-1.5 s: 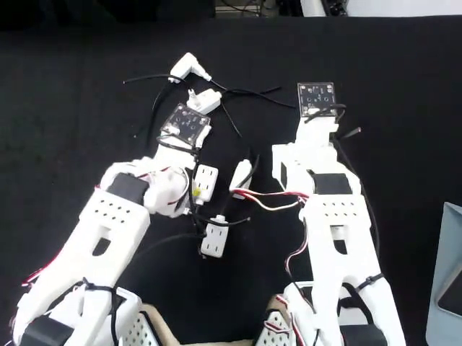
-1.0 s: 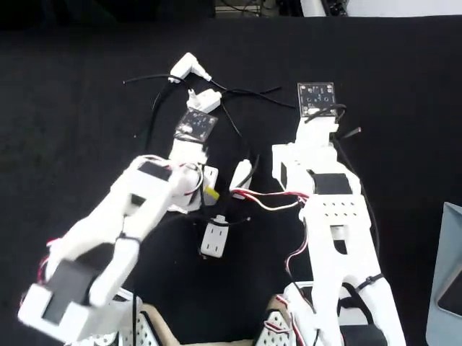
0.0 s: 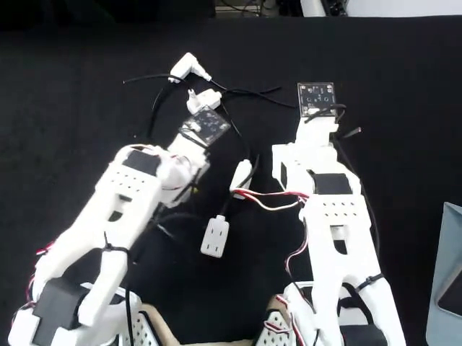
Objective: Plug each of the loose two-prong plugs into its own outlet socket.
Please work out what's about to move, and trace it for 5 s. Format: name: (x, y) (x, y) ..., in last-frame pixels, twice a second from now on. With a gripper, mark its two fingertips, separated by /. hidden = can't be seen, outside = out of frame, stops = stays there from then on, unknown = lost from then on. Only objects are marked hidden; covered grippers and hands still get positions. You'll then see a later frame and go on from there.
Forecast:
left gripper: (180, 179)/(195, 190) (165, 182)/(179, 194) (150, 185)/(163, 198) (125, 185)/(142, 193) (93, 182)/(118, 182) (82, 184)/(108, 181) (83, 188)/(108, 185) (84, 192)/(108, 189) stops
right gripper: (301, 160)/(311, 160) (300, 160)/(310, 160) (298, 161)/(308, 160) (276, 164)/(285, 162) (239, 169)/(249, 165) (209, 172)/(218, 167) (184, 174)/(192, 168) (163, 174)/(171, 168) (160, 172)/(168, 165) (157, 172)/(165, 165) (155, 171)/(163, 165)

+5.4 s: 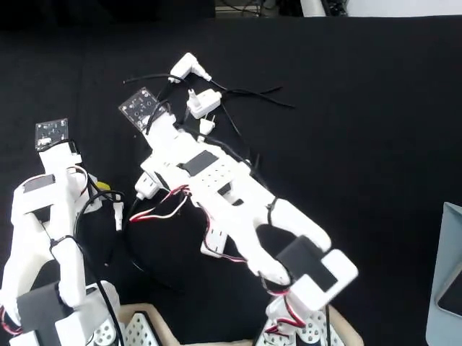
white outlet socket with black cord: (151, 180) (151, 181) (152, 182) (152, 182) (152, 182) (153, 182) (154, 182) hidden hidden hidden (160, 91)
white two-prong plug with black cord: (118, 213) (120, 212) (120, 212) (119, 213) (122, 211) (122, 212) (122, 212) hidden hidden (118, 169) (120, 167)
white two-prong plug with black cord: hidden hidden hidden hidden (157, 172) (158, 172) (158, 172) hidden hidden hidden (167, 76)
left gripper: (84, 192)/(108, 189) (84, 192)/(108, 189) (84, 192)/(109, 189) (84, 192)/(110, 190) (84, 192)/(118, 191) (92, 185)/(129, 188) (127, 181)/(154, 191) (137, 161)/(159, 170) (139, 138)/(157, 143) (144, 88)/(161, 92) (148, 82)/(173, 84)
right gripper: (154, 170)/(162, 164) (152, 173)/(160, 167) (153, 174)/(161, 168) (154, 176)/(163, 168) (161, 176)/(174, 166) (196, 171)/(212, 162) (243, 171)/(260, 166) (259, 170)/(276, 166) (267, 169)/(284, 165) stops

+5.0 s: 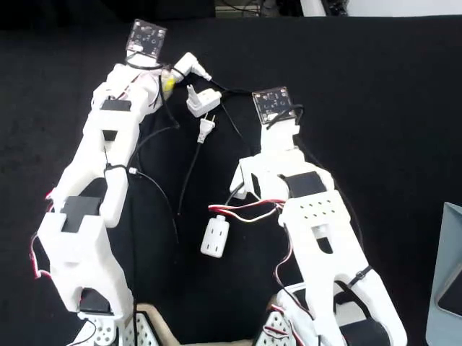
white two-prong plug with black cord: (167, 76) (181, 99) stops
left gripper: (148, 82)/(173, 84) (129, 94)/(167, 99) (133, 156)/(171, 162) (100, 184)/(136, 185) (96, 192)/(133, 191) (93, 198)/(131, 196) stops
right gripper: (267, 169)/(284, 165) (267, 169)/(284, 165) (267, 170)/(284, 167) (228, 161)/(250, 159) (210, 148)/(233, 147) (197, 136)/(218, 136) (199, 135)/(211, 135) (194, 140)/(206, 139) (189, 144)/(201, 143) (193, 142)/(205, 141) (204, 131)/(216, 129)

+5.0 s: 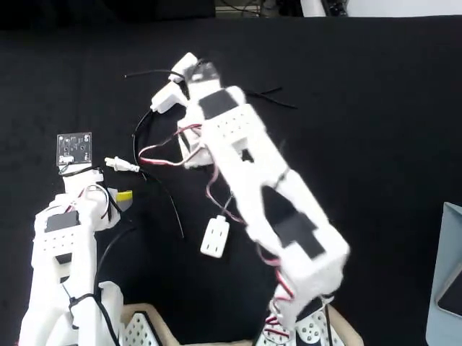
white two-prong plug with black cord: hidden hidden hidden (269, 216) (269, 216) (269, 216) (269, 216) (268, 226) (287, 238) (295, 232) hidden
right gripper: (204, 131)/(216, 129) (290, 141)/(302, 139) (332, 184)/(345, 184) (311, 144)/(337, 146) (309, 172)/(326, 156) (285, 200)/(296, 184) (268, 218)/(276, 206) (267, 223)/(276, 216) (291, 230)/(301, 227) (305, 217)/(320, 208) (297, 230)/(309, 219)

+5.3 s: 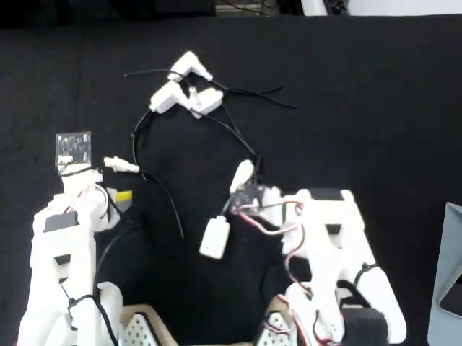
white two-prong plug with black cord: hidden hidden (305, 207) (326, 177) (339, 160) (309, 207) (306, 207) (299, 210) (299, 208) stops
right gripper: (289, 241)/(297, 231) (296, 228)/(304, 218) (303, 214)/(311, 205) (324, 181)/(334, 175) (336, 161)/(347, 157) (303, 199)/(315, 198) (300, 202)/(313, 200) (294, 208)/(307, 206) (293, 209)/(306, 207) (293, 210)/(305, 209) (291, 211)/(303, 210)

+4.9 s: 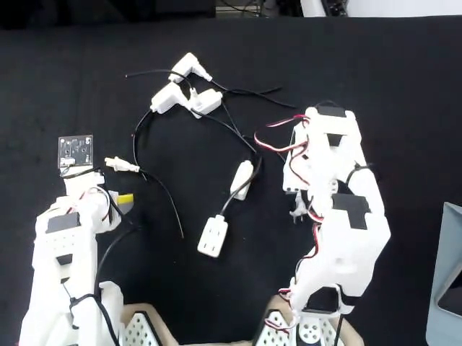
white two-prong plug with black cord: (299, 205) (289, 209) (290, 208) (284, 210) (278, 212) (274, 219) (273, 231) (271, 244) (271, 251) stops
left gripper: (94, 202)/(132, 200) (94, 202)/(132, 200) (94, 202)/(132, 200) (94, 202)/(132, 200) (94, 202)/(132, 200) (95, 197)/(134, 196) (96, 186)/(138, 186) (98, 175)/(141, 175) (100, 176)/(144, 176) (103, 185)/(146, 182) (105, 188)/(147, 185)
right gripper: (293, 211)/(305, 210) (284, 211)/(295, 209) (284, 210)/(300, 207) (280, 209)/(297, 205) (276, 209)/(293, 204) (277, 208)/(295, 203) (286, 207)/(305, 203) (294, 206)/(315, 202) (286, 212)/(307, 208) (270, 226)/(291, 223) (263, 230)/(283, 227)

